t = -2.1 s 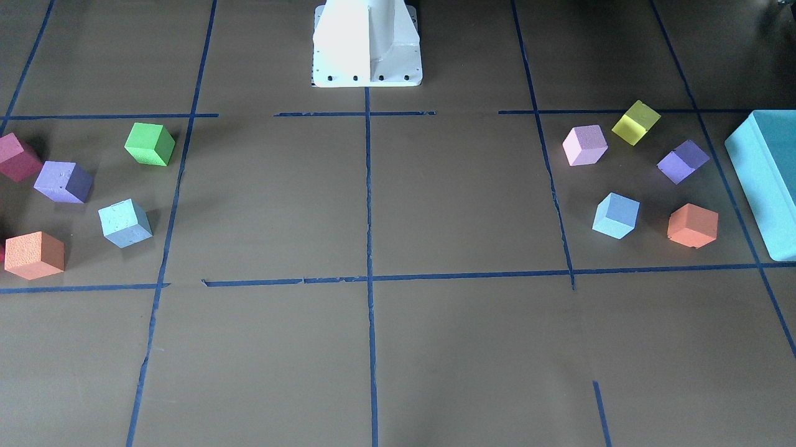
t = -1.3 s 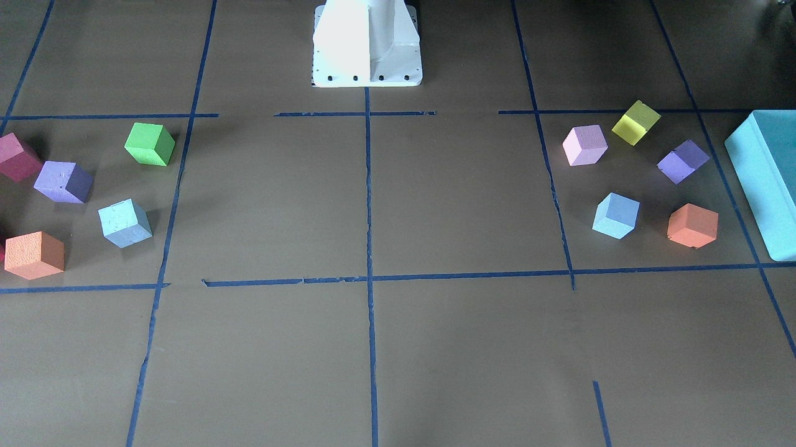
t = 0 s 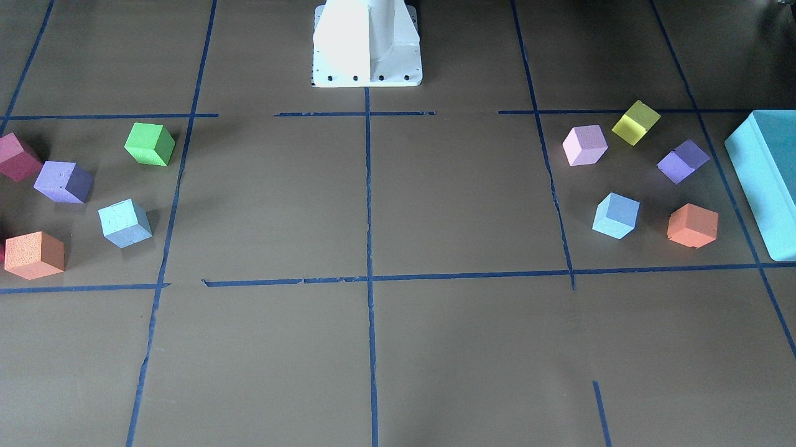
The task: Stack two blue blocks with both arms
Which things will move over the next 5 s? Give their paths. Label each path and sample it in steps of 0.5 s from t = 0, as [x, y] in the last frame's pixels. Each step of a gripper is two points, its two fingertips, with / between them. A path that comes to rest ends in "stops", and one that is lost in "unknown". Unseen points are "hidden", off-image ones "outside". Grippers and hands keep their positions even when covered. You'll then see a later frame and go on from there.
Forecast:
light blue block: [124, 223] [124, 223] [124, 223] [124, 223] [124, 223] [124, 223] [138, 225] [153, 226] [190, 225] [269, 220] [348, 215]
robot's right gripper: outside outside [53, 188]/outside [128, 201]/[78, 216] [140, 210]/[92, 225] [152, 214]/[107, 229] [147, 220]/[114, 231] [142, 220]/[112, 231] [218, 220]/[186, 227] [335, 217]/[304, 218] [379, 215]/[350, 214]

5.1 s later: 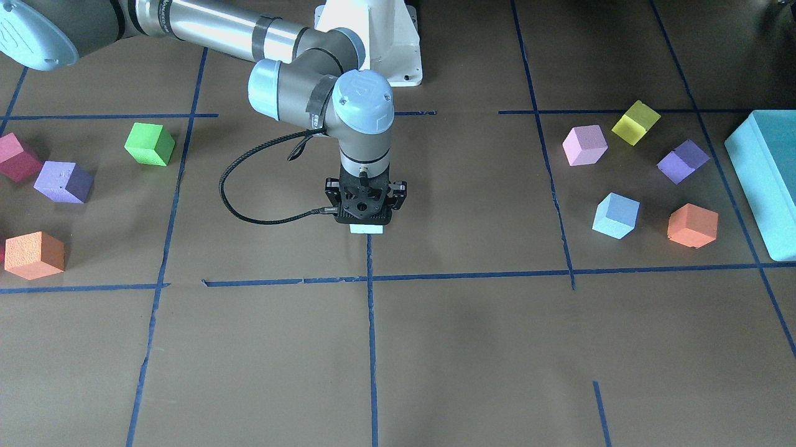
robot's left gripper: outside outside outside outside outside outside/[789, 135] [720, 181]/[668, 165] [665, 216]/[621, 202] [646, 216]/[604, 203] [634, 218]/[594, 205] [623, 218]/[595, 209]
robot's right gripper: [381, 216]/[353, 215] [382, 216]/[354, 214] [388, 215]/[350, 213] [394, 213]/[350, 212] [375, 187]/[325, 181] [306, 172]/[249, 166] [192, 182]/[128, 185] [131, 186]/[63, 193] [123, 187]/[55, 193] stops

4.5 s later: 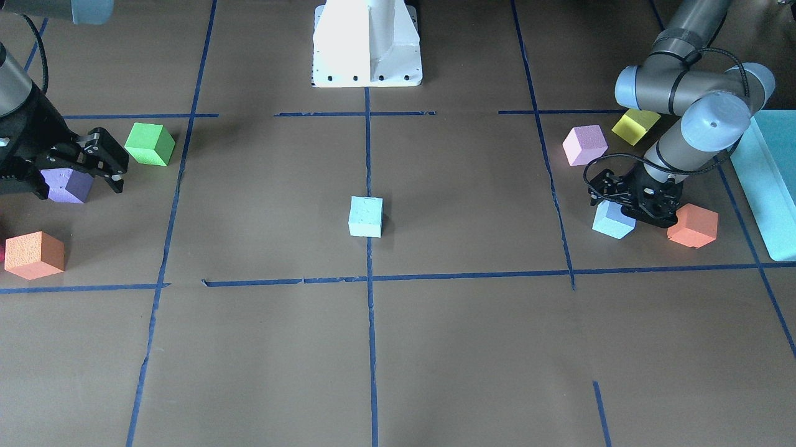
light blue block: [616, 216] [616, 216] [553, 208] [481, 200] [414, 194] [366, 197] [367, 200] [367, 201] hidden hidden hidden
robot's left gripper: [633, 218]/[593, 205] [623, 218]/[597, 209] [626, 203]/[599, 196] [536, 189]/[506, 186] [415, 188]/[385, 185] [376, 193]/[349, 191] [377, 197]/[351, 195] [381, 200]/[354, 199] [381, 204]/[354, 203] [378, 204]/[351, 202] [380, 203]/[348, 201]
robot's right gripper: [119, 187]/[51, 193] [118, 186]/[49, 192] [105, 180]/[38, 187] [5, 177]/outside outside outside outside stops

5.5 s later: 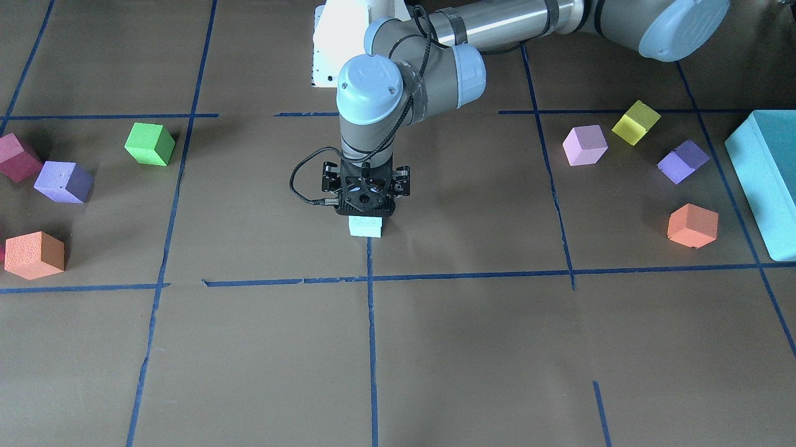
robot's left gripper: [388, 202]/[341, 200] [402, 169]/[350, 166] [515, 168]/[463, 164] [682, 181]/[626, 176] outside/[783, 160] outside outside stops

